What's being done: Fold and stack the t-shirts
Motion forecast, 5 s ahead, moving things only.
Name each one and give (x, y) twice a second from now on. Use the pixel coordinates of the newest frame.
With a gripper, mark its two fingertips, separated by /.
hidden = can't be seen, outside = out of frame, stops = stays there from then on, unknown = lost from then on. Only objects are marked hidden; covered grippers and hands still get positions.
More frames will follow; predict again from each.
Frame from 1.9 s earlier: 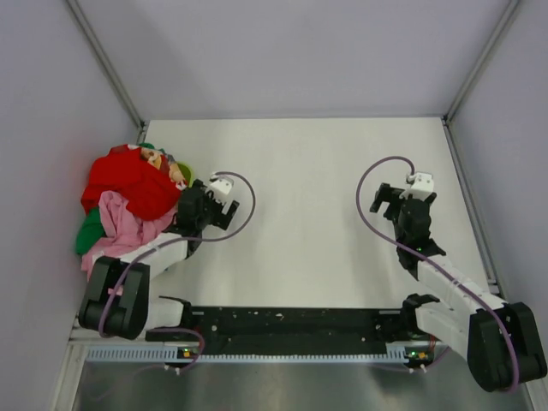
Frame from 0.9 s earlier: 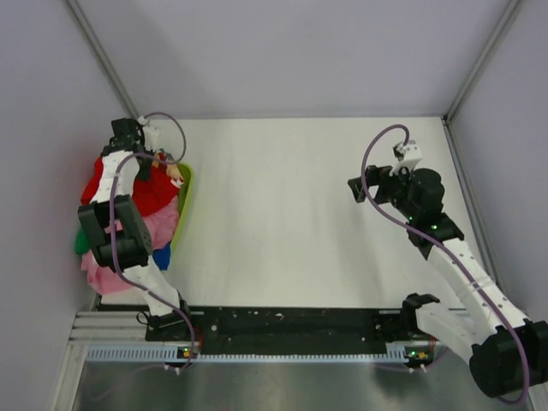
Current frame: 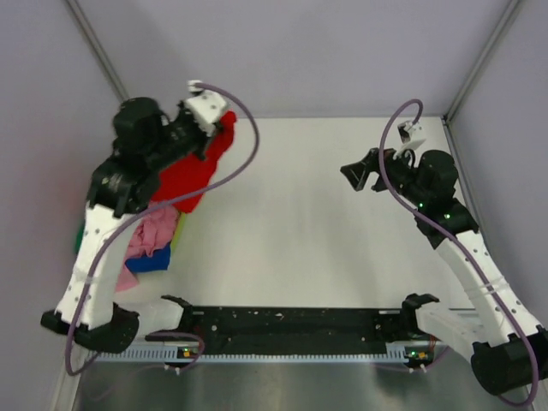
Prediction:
red t-shirt with bear print: (186, 171) (218, 214) (235, 218) (233, 218) (305, 158) (336, 182) (329, 178) (335, 185) (331, 187) (289, 176) (276, 195)
robot's left gripper: (226, 123)/(226, 123) (309, 195)/(312, 223) (193, 163)/(215, 183) (164, 177)/(189, 194) (157, 155)/(186, 172) (174, 152)/(200, 172) (260, 209)/(266, 238) (268, 225)/(273, 249) (272, 225)/(272, 225) (208, 128)/(208, 128) (199, 113)/(199, 113)
robot's right gripper: (343, 166)/(369, 162) (357, 174)/(385, 177) (306, 222)/(331, 214) (303, 216)/(304, 216) (355, 77)/(355, 77) (311, 116)/(312, 116) (365, 111)/(388, 117) (371, 184)/(395, 191) (360, 192)/(362, 192) (381, 164)/(382, 164) (388, 182)/(389, 182)

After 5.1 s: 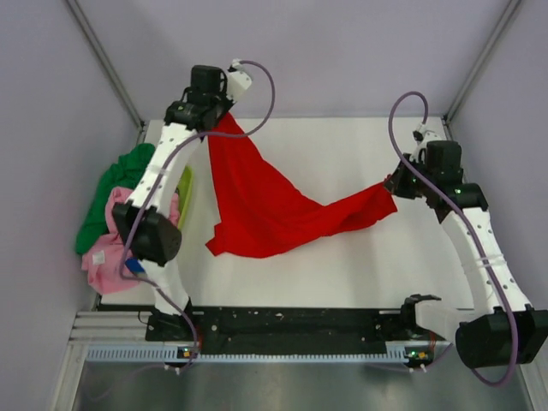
red t-shirt with bear print: (276, 203) (279, 204) (281, 204) (281, 203) (318, 184) (311, 195) (312, 169) (340, 96) (324, 141) (321, 179) (321, 187)
robot's left gripper: (207, 107)/(213, 112) (240, 164)/(252, 189) (259, 240)/(259, 262) (255, 247)/(255, 247) (231, 163)/(231, 163) (180, 144)/(180, 144) (205, 93)/(205, 93) (210, 70)/(210, 70) (236, 196)/(236, 199) (230, 212)/(232, 237) (215, 221)/(222, 242)
robot's right gripper: (385, 184)/(386, 185) (376, 191)/(377, 192) (372, 190)/(373, 190) (374, 189)/(374, 189) (404, 138)/(405, 138) (446, 135)/(447, 135) (398, 71)/(399, 71) (423, 58)/(424, 58) (376, 221)/(380, 223) (385, 203)/(399, 209) (393, 191)/(394, 192)

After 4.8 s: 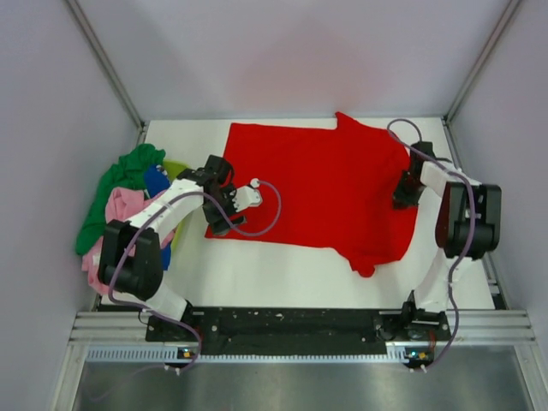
red t-shirt with bear print: (320, 188) (322, 184) (324, 182) (323, 181) (323, 172) (324, 163) stops
robot's left gripper: (218, 214)/(224, 234) (215, 226)/(221, 247) (223, 237)/(227, 256) (224, 241)/(224, 241) (229, 205)/(229, 205) (226, 176)/(226, 176) (223, 169)/(223, 169) (221, 154)/(226, 161) (219, 167)/(229, 184) (230, 192)/(230, 192) (228, 193)/(229, 195)
robot's right gripper: (394, 207)/(395, 207) (392, 175)/(402, 179) (384, 231)/(400, 238) (379, 257)/(380, 257) (390, 193)/(390, 193) (383, 163)/(384, 163) (389, 151)/(389, 151) (380, 140)/(390, 145) (396, 170)/(415, 178) (409, 192)/(409, 192) (416, 179)/(432, 185)

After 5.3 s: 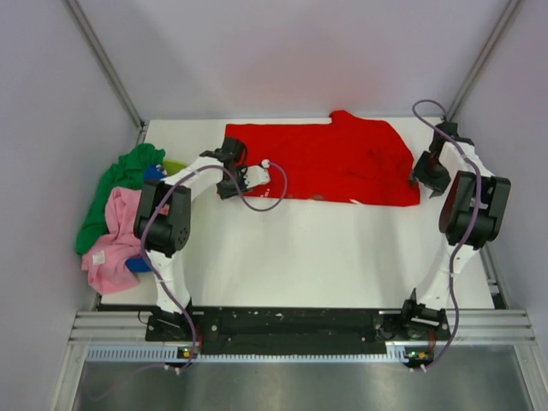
red t-shirt with bear print: (325, 160) (325, 160) (328, 173) (333, 184) (335, 182) (334, 185) (329, 203) (329, 214) stops
robot's left gripper: (226, 190)/(228, 198) (226, 192)/(226, 192) (215, 225)/(215, 225) (216, 198)/(220, 214) (232, 183)/(232, 199) (228, 193)/(228, 193) (223, 242)/(223, 242) (220, 240)/(222, 252) (214, 208)/(223, 218) (214, 213)/(223, 223) (213, 208)/(222, 218)
robot's right gripper: (414, 189)/(430, 196) (407, 199)/(409, 199) (401, 235)/(402, 236) (406, 245)/(406, 245) (413, 235)/(413, 235) (414, 232)/(415, 232) (425, 241)/(425, 242) (425, 227)/(440, 246) (383, 225)/(394, 231) (379, 233)/(385, 236) (377, 227)/(378, 228)

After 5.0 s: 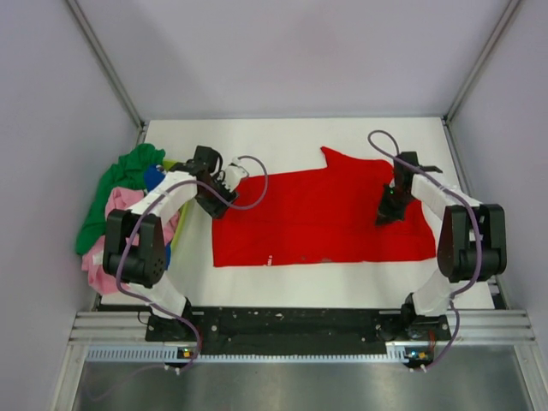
robot's left gripper: (213, 208)/(222, 217) (212, 209)/(221, 219) (214, 203)/(223, 213) (297, 191)/(300, 203) (341, 195)/(347, 207) (351, 205)/(353, 208) (351, 205)/(351, 205) (348, 206)/(348, 206) (346, 206)/(346, 206) (337, 197)/(345, 204) (299, 150)/(312, 169)
robot's right gripper: (375, 224)/(376, 224) (352, 208)/(355, 209) (333, 187)/(347, 191) (370, 181)/(382, 185) (376, 197)/(380, 198) (381, 198)/(381, 199) (388, 194)/(388, 194) (390, 186)/(395, 188) (382, 196)/(383, 196) (390, 200)/(390, 200) (407, 184)/(433, 203)

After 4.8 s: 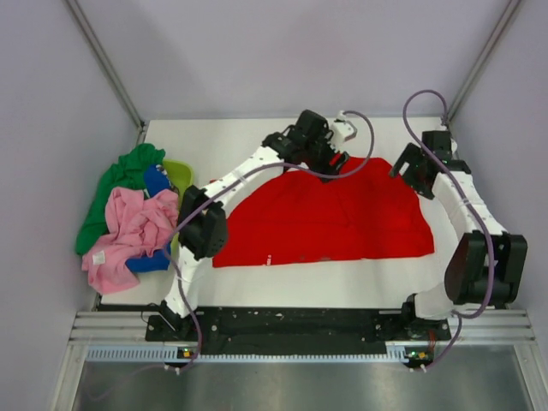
red t-shirt with bear print: (326, 213) (326, 213) (326, 213) (324, 212) (323, 215) (321, 231) (321, 231) (321, 231) (321, 231) (321, 232) (319, 245)
robot's left gripper: (324, 161)/(336, 177) (242, 182)/(254, 200) (209, 240)/(216, 257) (223, 259)/(226, 276) (222, 261)/(222, 261) (215, 276)/(216, 284) (210, 197)/(220, 206) (206, 190)/(217, 196) (211, 196)/(220, 202) (217, 204)/(217, 204) (214, 227)/(214, 227)
robot's right gripper: (395, 176)/(419, 191) (409, 214)/(432, 237) (409, 240)/(421, 258) (409, 251)/(412, 256) (410, 254)/(410, 255) (412, 267)/(413, 270) (392, 177)/(414, 194) (317, 151)/(337, 150) (318, 164)/(329, 163) (329, 171)/(330, 171) (350, 212)/(351, 212)

